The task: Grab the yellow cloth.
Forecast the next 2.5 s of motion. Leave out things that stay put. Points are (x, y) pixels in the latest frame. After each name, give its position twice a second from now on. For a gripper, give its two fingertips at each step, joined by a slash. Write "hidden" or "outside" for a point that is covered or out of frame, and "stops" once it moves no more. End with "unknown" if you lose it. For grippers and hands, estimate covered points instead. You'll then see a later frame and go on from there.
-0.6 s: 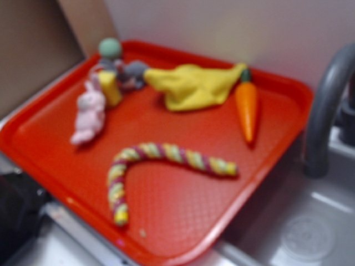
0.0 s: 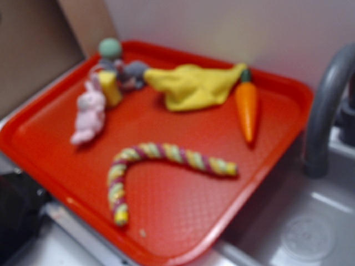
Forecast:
yellow cloth: (193, 87) (193, 87) (194, 88) (193, 86) (177, 71) (90, 13)
black robot gripper: outside outside (152, 88)/(158, 68) (162, 104)/(169, 88) (145, 85)/(151, 76) (66, 28)/(71, 19)

